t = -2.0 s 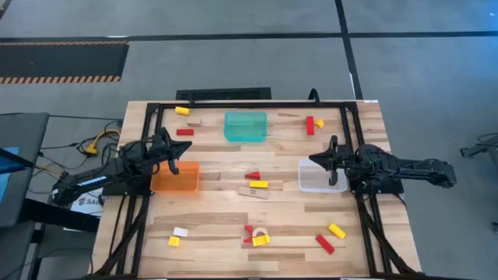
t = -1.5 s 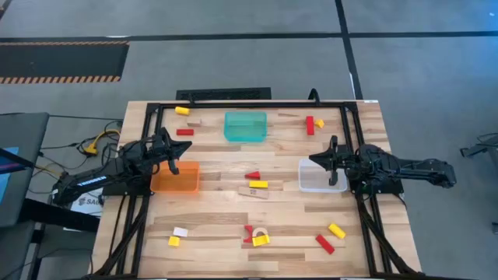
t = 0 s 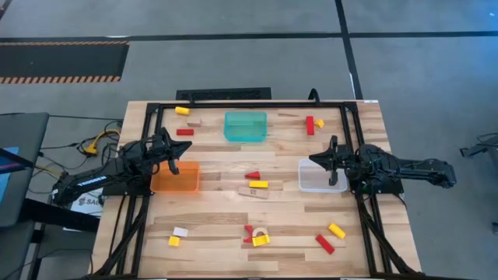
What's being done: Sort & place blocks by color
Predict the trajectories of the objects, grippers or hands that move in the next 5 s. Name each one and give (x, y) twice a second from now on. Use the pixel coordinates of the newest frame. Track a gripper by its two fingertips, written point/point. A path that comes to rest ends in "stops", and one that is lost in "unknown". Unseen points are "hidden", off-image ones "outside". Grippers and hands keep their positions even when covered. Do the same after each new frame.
red wedge block: (253, 175) (253, 175) (253, 175) (253, 175) (253, 175) (253, 175) (253, 175) (253, 175) (253, 175) (260, 175) (282, 178)
robot's left gripper: (193, 144)/(193, 144) (193, 143)/(193, 143) (187, 132)/(187, 132) (191, 128)/(191, 128) (216, 124)/(217, 125) (221, 124)/(224, 136) (210, 138)/(215, 151) (209, 139)/(214, 152) (209, 139)/(214, 152) (209, 137)/(214, 150) (210, 133)/(215, 147)
robot's right gripper: (309, 158)/(309, 156) (309, 158)/(309, 156) (311, 153)/(311, 151) (313, 132)/(313, 130) (286, 119)/(287, 117) (257, 144)/(258, 140) (249, 167)/(250, 152) (251, 183)/(252, 168) (252, 181)/(254, 171) (256, 174)/(257, 171) (302, 176)/(304, 173)

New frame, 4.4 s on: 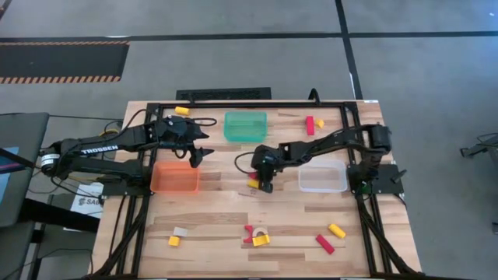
red wedge block: (255, 175) (278, 177) (300, 180) (322, 182) stops
yellow cylinder: (337, 231) (337, 231) (337, 231) (337, 231) hidden hidden hidden hidden hidden (259, 134) (253, 131)
robot's left gripper: (209, 137)/(214, 151) (209, 134)/(214, 148) (212, 129)/(217, 143) (211, 128)/(217, 141) (214, 119)/(221, 133) (224, 129)/(229, 143) (228, 125)/(233, 140) (229, 129)/(233, 142) (234, 129)/(236, 140) (232, 130)/(234, 135) (234, 121)/(237, 138)
robot's right gripper: (255, 178)/(256, 175) (294, 173)/(295, 171) (314, 177)/(319, 172) (313, 181)/(320, 171) (326, 210)/(334, 201) (340, 229)/(348, 218) (334, 238)/(342, 226) (333, 229)/(336, 223) (298, 182)/(300, 178) (261, 141)/(261, 136) (245, 130)/(243, 129)

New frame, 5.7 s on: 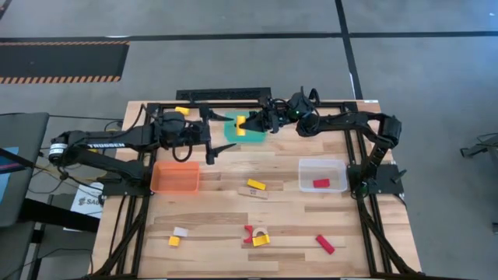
yellow cylinder: (241, 126) (240, 133) (239, 135) (234, 134) (224, 132) hidden (172, 168) (177, 171) (180, 172) stops
robot's left gripper: (233, 119)/(236, 142) (237, 119)/(239, 142) (241, 123)/(242, 146) (242, 126)/(242, 142) (214, 131)/(216, 146) (165, 165)/(177, 168) (167, 169)/(180, 172) (174, 172)/(188, 173) (171, 174)/(188, 178) (192, 168)/(199, 184) (198, 217)/(188, 237)
robot's right gripper: (240, 127)/(237, 126) (238, 133)/(235, 132) (237, 135)/(235, 135) (238, 135)/(235, 134) (243, 117)/(239, 116) (244, 113)/(240, 112) (244, 121)/(240, 119) (249, 131)/(243, 129) (250, 132)/(244, 131) (249, 138)/(242, 137) (247, 147)/(240, 145)

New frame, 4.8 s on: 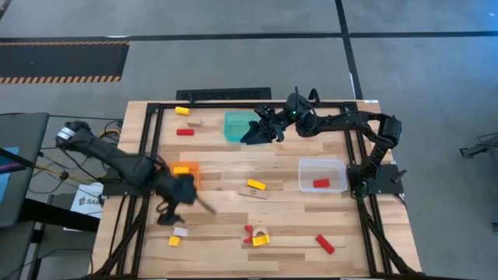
pale wooden wedge: (181, 232) hidden hidden hidden hidden hidden (224, 135) (236, 126) hidden hidden hidden
robot's left gripper: (193, 203)/(184, 223) (193, 224)/(188, 244) (185, 221)/(183, 241) (184, 223)/(183, 237) (181, 223)/(180, 235) (196, 218)/(196, 223) (213, 152)/(215, 156) (237, 121)/(239, 124) (246, 121)/(248, 124) (241, 119)/(248, 126) (226, 111)/(233, 120)
robot's right gripper: (247, 143)/(241, 142) (248, 151)/(241, 149) (249, 152)/(242, 150) (248, 153)/(242, 151) (248, 153)/(242, 151) (248, 153)/(242, 151) (259, 151)/(252, 149) (270, 154)/(270, 150) (282, 152)/(286, 147) (287, 144)/(293, 140) (305, 120)/(315, 116)

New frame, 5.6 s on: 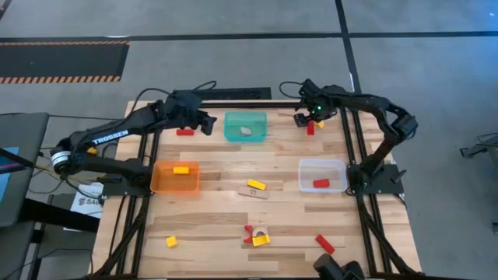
red rectangular block: (310, 125) (310, 125) (312, 126) (312, 142) (322, 175) (313, 178) (303, 180) stops
robot's left gripper: (208, 113)/(216, 118) (208, 114)/(216, 119) (208, 114)/(216, 119) (196, 118)/(205, 123) (188, 117)/(197, 122) (185, 115)/(195, 120) (190, 116)/(203, 119) (187, 119)/(201, 121) (186, 118)/(200, 119) (186, 119)/(201, 120) (187, 124)/(201, 125)
robot's right gripper: (302, 124)/(316, 120) (301, 126)/(312, 123) (307, 120)/(312, 119) (303, 143)/(307, 139) (312, 174)/(316, 169) (311, 180)/(318, 173) (311, 188)/(319, 178) (313, 191)/(320, 181) (313, 191)/(319, 181) stops

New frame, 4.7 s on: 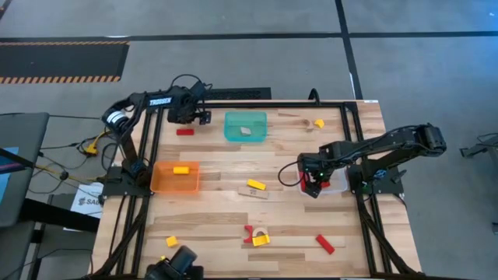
natural wooden block: (194, 122) (195, 122) (198, 120) (202, 119) (231, 121) hidden hidden (257, 126) stops
robot's left gripper: (187, 124)/(201, 124) (188, 122)/(202, 123) (190, 121)/(202, 122) (198, 118)/(209, 120) (238, 114)/(247, 116) (248, 112)/(257, 116) (247, 113)/(257, 117) (247, 111)/(257, 114) (235, 112)/(244, 115) (198, 117)/(204, 126) (185, 124)/(188, 134)
robot's right gripper: (309, 191)/(316, 180) (309, 191)/(316, 181) (309, 191)/(315, 181) (309, 191)/(315, 181) (308, 191)/(314, 181) (308, 191)/(314, 181) (308, 191)/(314, 181) (307, 191)/(313, 181) (307, 191)/(313, 180) (299, 181)/(305, 169) (294, 177)/(299, 165)

